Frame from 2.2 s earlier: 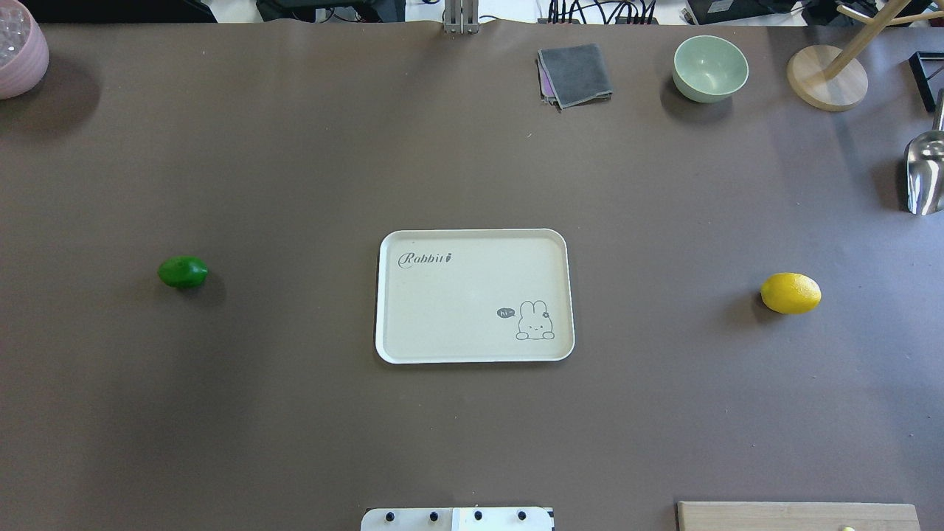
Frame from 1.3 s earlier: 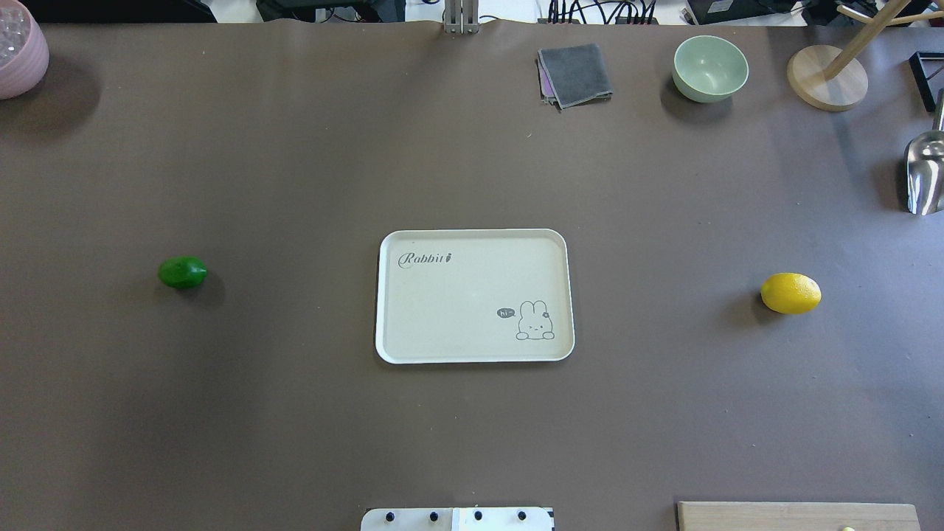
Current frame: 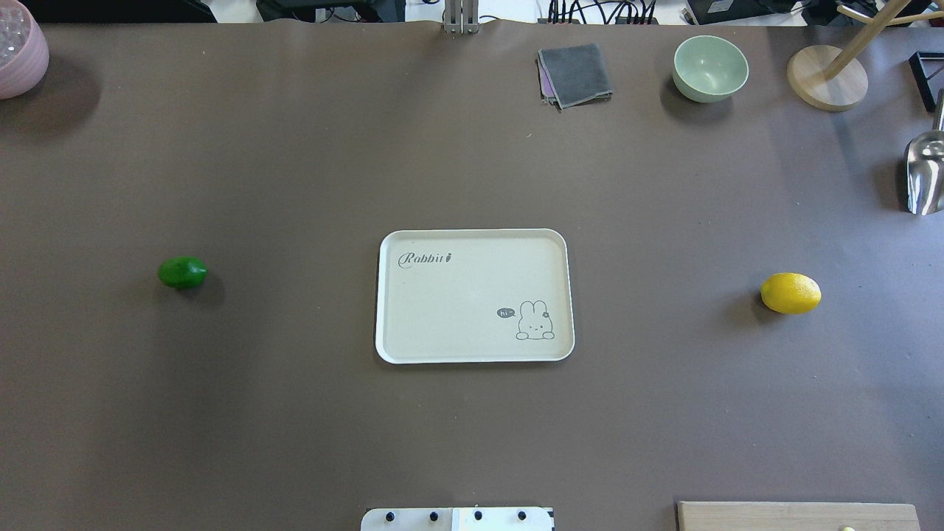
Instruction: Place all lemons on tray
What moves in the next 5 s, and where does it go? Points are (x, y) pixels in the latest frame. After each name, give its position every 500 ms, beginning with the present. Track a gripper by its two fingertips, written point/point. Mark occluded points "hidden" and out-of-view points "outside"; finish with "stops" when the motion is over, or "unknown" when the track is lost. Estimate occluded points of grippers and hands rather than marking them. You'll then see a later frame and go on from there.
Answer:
green lime: (183, 273) (183, 273) (183, 273) (183, 273) (183, 273) (229, 263) (276, 253) (351, 258) (426, 285) (444, 300) (445, 301)
robot's left gripper: outside outside (74, 180)/(101, 221) (136, 219)/(157, 264) (162, 246)/(180, 291) (176, 256)/(190, 290) (220, 244)/(232, 266) (350, 263)/(369, 277) (408, 280)/(433, 294) (390, 254)/(431, 277) (258, 169)/(292, 190)
robot's right gripper: outside outside (932, 220)/outside (919, 224)/outside (921, 223)/outside (921, 223)/outside (921, 222)/outside (921, 222)/outside (921, 222)/outside (919, 223)/outside (881, 232)/(928, 203)

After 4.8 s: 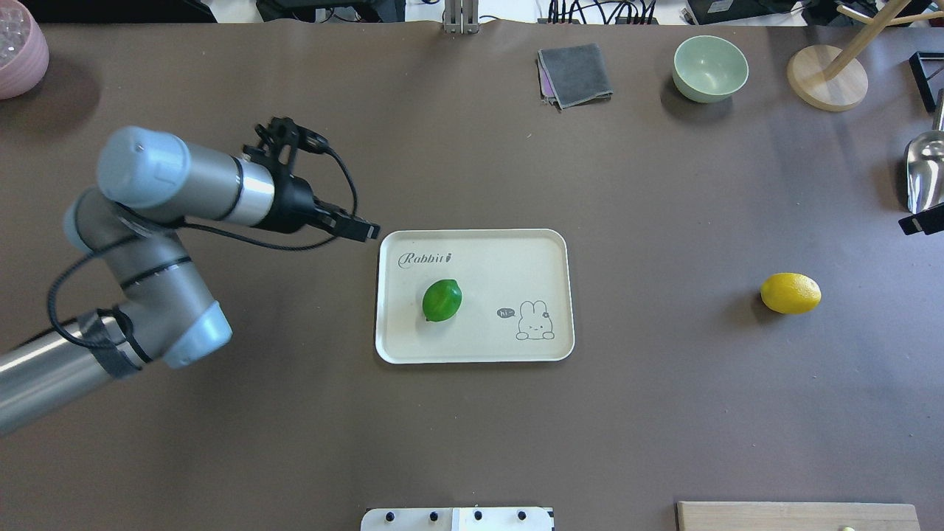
yellow lemon: (791, 294) (791, 294) (791, 294) (791, 294) (792, 291) (787, 288) (767, 282) (658, 280) (547, 285) (523, 285) (503, 285)
robot's left gripper: (339, 213)/(378, 233) (167, 138)/(198, 166) (68, 118)/(95, 159) (63, 118)/(90, 159) (63, 118)/(90, 159) (63, 118)/(90, 160) (64, 119)/(91, 160) (65, 119)/(91, 160) (65, 120)/(92, 161) (65, 121)/(91, 162) (50, 125)/(78, 165)
robot's right gripper: (906, 227)/outside (850, 234)/(893, 197) (819, 269)/(846, 220) (798, 304)/(818, 256) (788, 306)/(807, 259) (783, 312)/(803, 267) (755, 301)/(781, 273) (641, 286)/(677, 277) (509, 288)/(550, 289) (485, 269)/(538, 271) (551, 221)/(603, 220)

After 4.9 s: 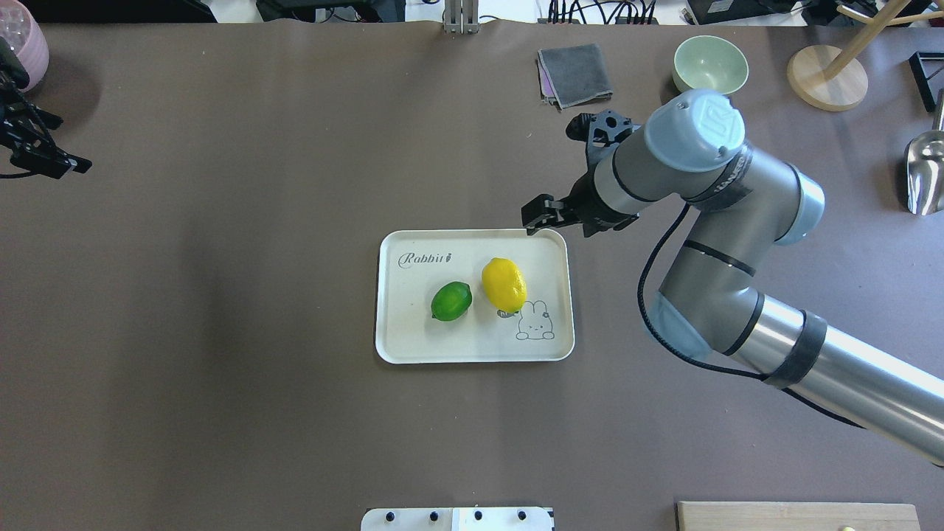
robot's left gripper: (57, 125)/(84, 166) outside/(4, 139) outside outside outside outside outside outside outside outside outside
robot's right gripper: (531, 230)/(583, 231) (647, 193)/(696, 186) (828, 177)/(876, 163) outside outside outside outside outside outside outside outside

